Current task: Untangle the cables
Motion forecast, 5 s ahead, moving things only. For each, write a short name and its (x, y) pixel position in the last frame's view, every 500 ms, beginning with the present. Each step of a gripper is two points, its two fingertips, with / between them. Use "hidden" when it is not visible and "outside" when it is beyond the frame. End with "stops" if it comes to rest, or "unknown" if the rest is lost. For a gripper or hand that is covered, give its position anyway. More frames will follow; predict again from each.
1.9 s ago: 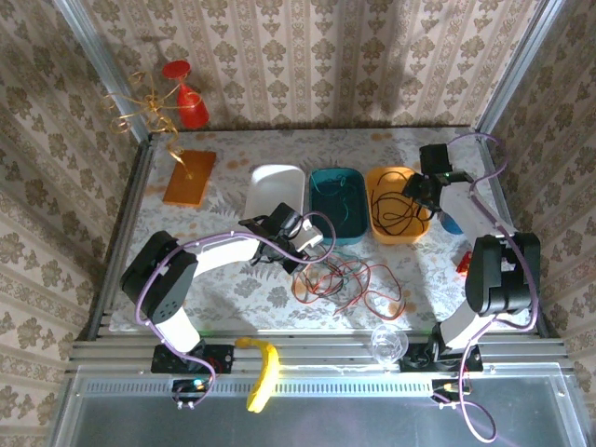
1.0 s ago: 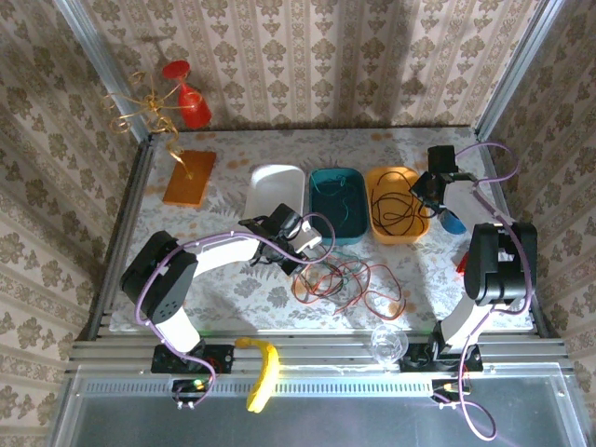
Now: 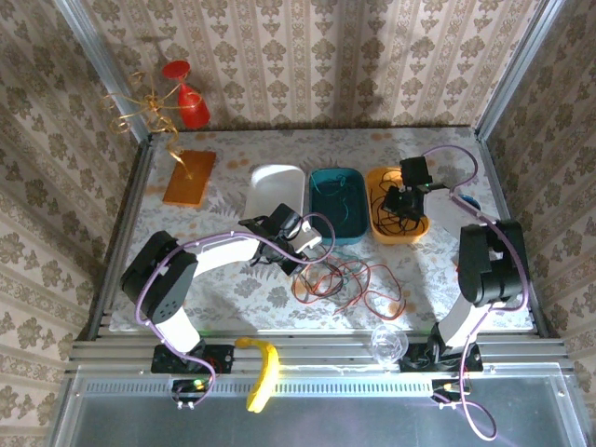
black cable: (325, 277) (325, 277) (325, 277) (325, 277) (327, 270) (330, 263) (330, 272) (330, 278) (325, 272) (326, 261) (327, 253)
green cable: (341, 264) (341, 264) (341, 264) (342, 264) (351, 248) (367, 227) (361, 250) (350, 265) (351, 252) (350, 232) (363, 224)
red cable: (375, 289) (375, 289) (375, 289) (375, 289) (378, 280) (384, 270) (387, 281) (388, 288) (388, 279) (387, 270) (389, 267)
red cable: (328, 282) (328, 282) (328, 282) (328, 282) (335, 269) (347, 250) (342, 268) (335, 285) (332, 274) (331, 253) (328, 245)
red cable: (333, 288) (333, 288) (333, 288) (333, 288) (334, 285) (334, 282) (334, 288) (333, 292) (333, 289) (332, 281) (327, 273)
robot's left gripper: (304, 266)/(304, 266) (304, 267)/(304, 267) (304, 267)/(304, 267) (304, 266)/(304, 266) (304, 265)/(305, 265) (305, 265)/(306, 265) (305, 265)/(306, 265) (302, 254)/(315, 270) (331, 241)/(341, 266) (328, 251)/(335, 268) (311, 265)/(312, 266)
robot's right gripper: (391, 208)/(391, 208) (389, 209)/(399, 214) (377, 206)/(391, 209) (349, 264)/(362, 262) (371, 248)/(372, 248) (398, 225)/(398, 225) (377, 256)/(378, 256) (369, 270)/(370, 270) (359, 243)/(360, 243) (357, 240)/(358, 240) (377, 227)/(377, 227)

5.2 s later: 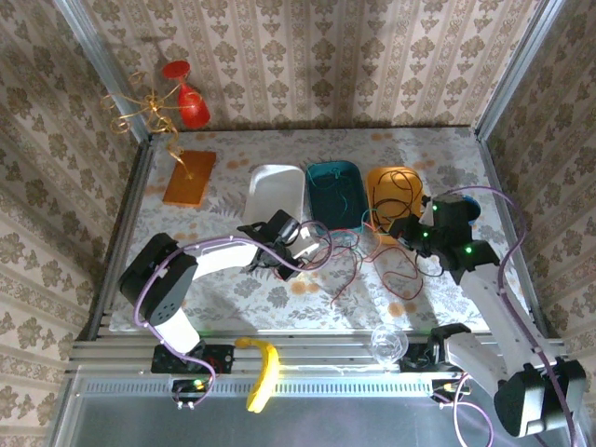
black cable: (326, 251) (323, 253) (321, 255) (323, 258) (323, 259) (323, 258) (315, 257) (307, 256) stops
green cable: (372, 223) (391, 225) (404, 226) (393, 222) (380, 213) (381, 213) (383, 218) (386, 223) (354, 219) (356, 200) (346, 196)
red cable: (326, 245) (322, 246) (319, 247) (320, 251) (325, 260) (325, 260) (322, 258) (319, 256) stops
red cable: (324, 270) (321, 270) (319, 270) (317, 270) (313, 270) (312, 270) (307, 267) (303, 264) stops
robot's left gripper: (300, 269)/(301, 269) (297, 272)/(297, 273) (297, 273)/(297, 273) (299, 264)/(310, 278) (338, 240)/(347, 256) (349, 253)/(349, 253) (335, 253)/(335, 253) (319, 265)/(319, 265) (324, 260)/(325, 260) (319, 266)/(319, 266) (310, 266)/(310, 266)
robot's right gripper: (390, 229)/(390, 229) (418, 224)/(418, 224) (459, 228)/(460, 229) (416, 227)/(417, 227) (401, 218)/(401, 218) (398, 212)/(399, 212) (426, 220)/(427, 220) (430, 222)/(431, 223) (371, 217)/(372, 217) (386, 196)/(386, 196) (365, 191)/(366, 192)

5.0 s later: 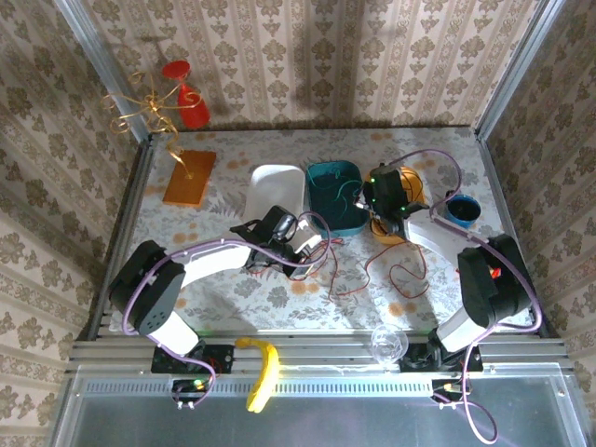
black cable: (307, 256) (307, 256) (309, 257) (319, 259) (319, 260) (316, 259) (310, 249) (302, 232) (295, 224) (311, 222) (322, 218)
red cable: (315, 256) (315, 256) (315, 256) (315, 257) (310, 258) (307, 258) (304, 255) (300, 251) (294, 253) (289, 251) (295, 255)
red cable: (301, 264) (301, 264) (301, 264) (301, 264) (301, 264) (300, 264) (296, 265) (290, 265) (279, 268) (274, 276) (275, 283)
robot's left gripper: (310, 266)/(310, 266) (308, 265)/(308, 265) (308, 265)/(308, 265) (300, 259)/(312, 272) (292, 251)/(305, 263) (264, 256)/(279, 262) (256, 248)/(272, 254) (268, 255)/(268, 255) (276, 213)/(276, 213) (280, 195)/(280, 195) (305, 202)/(305, 202)
robot's right gripper: (365, 191)/(366, 192) (349, 189)/(360, 195) (347, 205)/(360, 207) (340, 234)/(352, 235) (345, 235)/(357, 236) (346, 236)/(358, 237) (346, 237)/(357, 237) (346, 236)/(358, 237) (375, 221)/(387, 225) (373, 220)/(384, 224) (322, 234)/(328, 231)

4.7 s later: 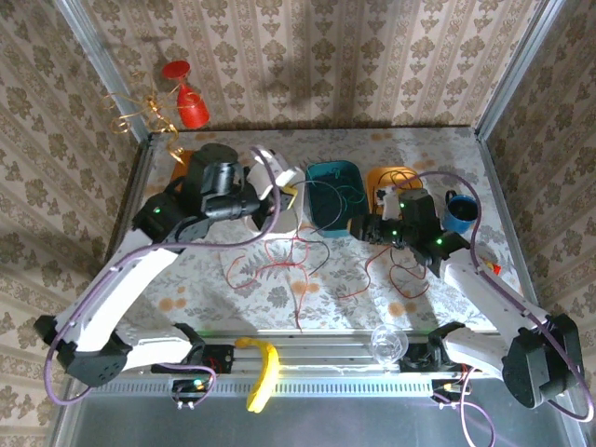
black cable: (318, 220) (325, 216) (356, 198) (387, 175) (399, 178) (399, 195) (399, 199) stops
red cable: (287, 250) (300, 258) (300, 276) (304, 283) stops
robot's left gripper: (294, 193)/(295, 193) (309, 199)/(309, 199) (323, 178)/(323, 178) (387, 149)/(388, 149) (384, 178)/(384, 178) (374, 174)/(392, 185) (310, 162)/(335, 170) (274, 184)/(300, 189) (272, 181)/(298, 186) (271, 182)/(297, 186) (268, 185)/(295, 189)
robot's right gripper: (349, 225)/(359, 226) (332, 226)/(341, 224) (405, 210)/(417, 217) (432, 210)/(444, 219) (428, 214)/(441, 223) (424, 215)/(438, 224) (410, 259)/(424, 269) (403, 256)/(414, 274) (401, 258)/(412, 276) (395, 254)/(410, 274) (383, 260)/(395, 280)

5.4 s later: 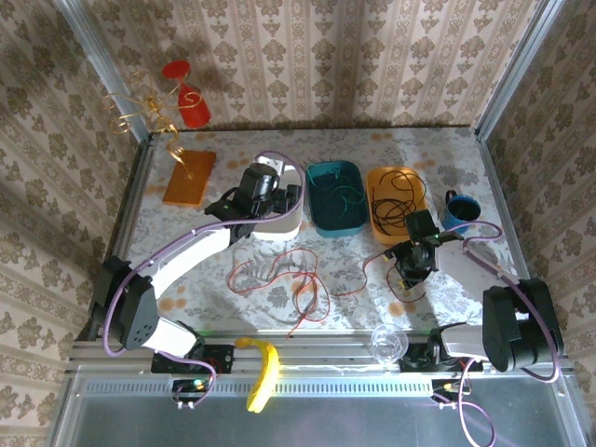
red cable: (388, 275) (392, 274) (366, 230) (307, 153) (281, 178) (275, 192) (277, 191) stops
red cable: (304, 283) (304, 283) (304, 283) (304, 283) (304, 283) (304, 283) (304, 284) (304, 284) (304, 285) (304, 272) (303, 259)
robot's left gripper: (267, 184)/(294, 189) (266, 184)/(292, 189) (240, 193)/(267, 191) (207, 211)/(233, 201) (204, 215)/(229, 205) (215, 218)/(242, 211) (263, 233)/(287, 241) (307, 255)/(322, 268) (310, 257)/(323, 271) (309, 263)/(313, 266) (318, 238)/(318, 239)
robot's right gripper: (389, 261)/(400, 280) (401, 268)/(402, 269) (365, 214)/(365, 214) (293, 136)/(293, 136) (262, 160)/(263, 160) (278, 198)/(289, 199) (313, 179)/(327, 182) (357, 189)/(371, 194) (373, 191)/(388, 197) stops

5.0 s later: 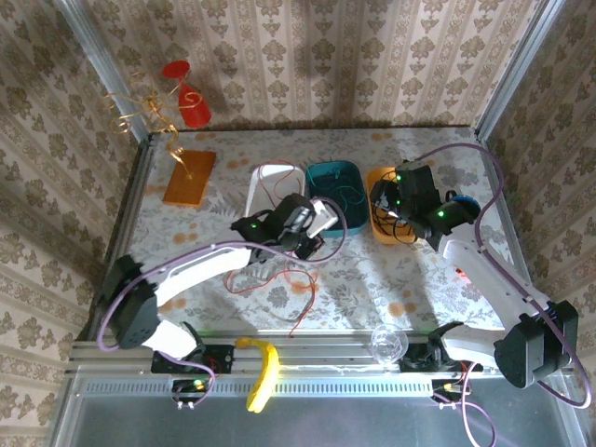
red cable: (303, 259) (298, 234) (283, 199) (282, 203) stops
red cable: (276, 287) (276, 287) (276, 287) (276, 287) (276, 287) (278, 282) (291, 261) (299, 236) (291, 202) (284, 178) (280, 193)
robot's left gripper: (318, 237)/(318, 237) (300, 195)/(300, 195) (286, 162)/(286, 163) (284, 178)/(304, 188) (239, 205)/(267, 212) (204, 203)/(235, 202) (199, 203)/(229, 201) (196, 204)/(226, 199) stops
robot's right gripper: (378, 190)/(392, 197) (378, 190)/(392, 197) (378, 190)/(393, 197) (373, 194)/(388, 199) (305, 276)/(317, 268) (310, 287)/(320, 278) (318, 267)/(318, 266) (327, 206)/(328, 206) (318, 158)/(318, 158) (306, 161)/(306, 161) (294, 177)/(294, 177)

